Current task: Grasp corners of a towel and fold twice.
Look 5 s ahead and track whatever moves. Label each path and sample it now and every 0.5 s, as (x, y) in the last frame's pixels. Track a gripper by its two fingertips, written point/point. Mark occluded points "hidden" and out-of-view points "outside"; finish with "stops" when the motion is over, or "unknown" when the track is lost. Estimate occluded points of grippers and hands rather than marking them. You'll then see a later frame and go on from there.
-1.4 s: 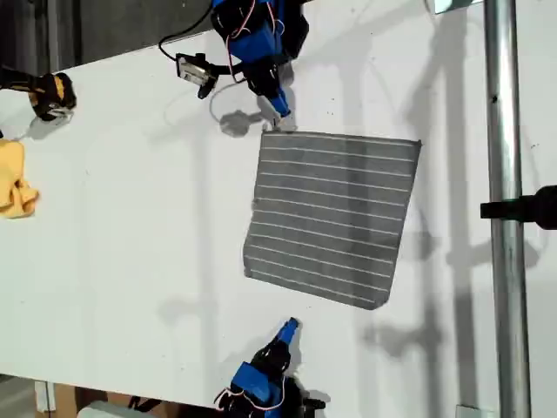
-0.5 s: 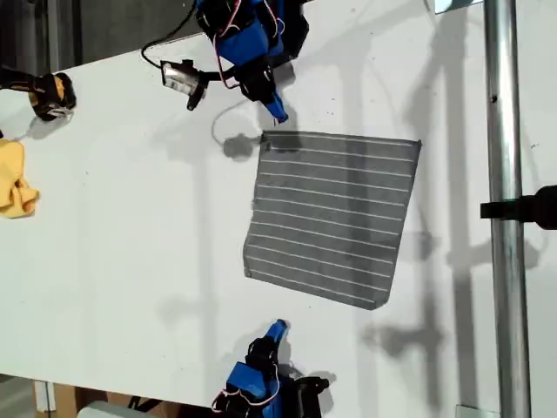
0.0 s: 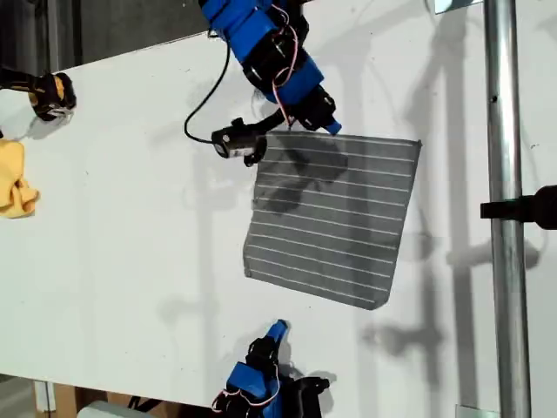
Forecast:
robot's left gripper: (284, 322)/(284, 322) (286, 323)/(286, 322) (288, 323)/(288, 323) (288, 323)/(288, 323) (288, 323)/(288, 323) (288, 323)/(288, 323) (288, 323)/(288, 323) (286, 323)/(286, 323) (283, 322)/(283, 321) (326, 290)/(326, 290) (351, 286)/(352, 286)
robot's right gripper: (334, 133)/(334, 133) (383, 136)/(383, 136) (391, 133)/(373, 118) (388, 126)/(363, 104) (396, 138)/(373, 116) (397, 145)/(378, 127) (394, 154)/(387, 145) (383, 148)/(383, 147) (379, 148)/(379, 148) stops

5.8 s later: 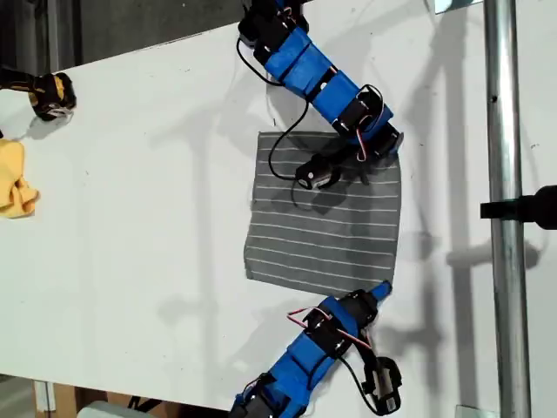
gray striped towel: (325, 214) (325, 214) (319, 212) (314, 214) (319, 213) (299, 211) (278, 209) (267, 208) (276, 210) stops
robot's left gripper: (363, 299)/(388, 289) (367, 296)/(389, 285) (366, 295)/(367, 295) (360, 298)/(361, 297) (358, 300)/(358, 299) (309, 283)/(310, 282) (259, 274)/(259, 274) (243, 275)/(244, 275) (265, 276)/(266, 275) (286, 279)/(287, 277) (282, 289)/(293, 274)
robot's right gripper: (378, 150)/(377, 150) (378, 150)/(377, 150) (376, 151)/(376, 150) (379, 142)/(379, 141) (379, 139)/(378, 139) (315, 153)/(315, 153) (260, 141)/(260, 141) (243, 141)/(243, 141) (282, 141)/(282, 140) (295, 137)/(295, 137) (288, 126)/(284, 107)

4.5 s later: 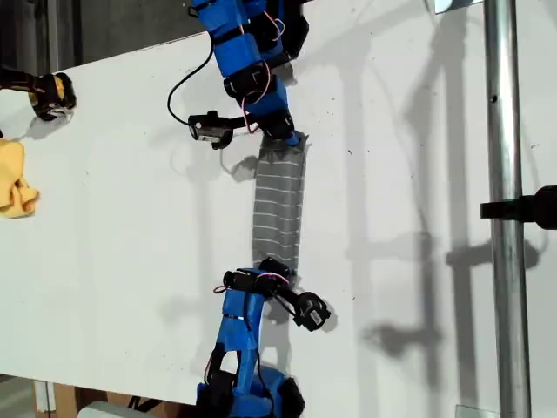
robot's left gripper: (286, 279)/(288, 277) (281, 290)/(292, 274) (269, 320)/(275, 304) (285, 322)/(286, 316) stops
robot's right gripper: (295, 137)/(295, 136) (287, 125)/(283, 106) (281, 96)/(283, 74) (290, 91)/(297, 62) (284, 106)/(292, 75) (280, 133)/(279, 99) (282, 157)/(281, 134) (269, 142)/(269, 142) (269, 106)/(269, 105) (256, 165)/(256, 164) (255, 218)/(255, 218)

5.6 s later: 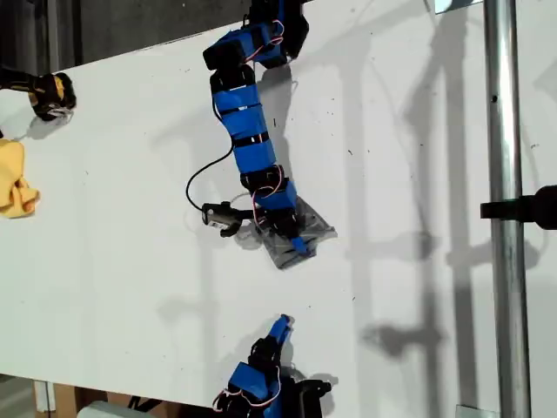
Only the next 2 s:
robot's right gripper: (301, 243)/(299, 234) (271, 236)/(270, 223) (229, 219)/(229, 206) (231, 150)/(232, 149) (270, 114)/(271, 109)

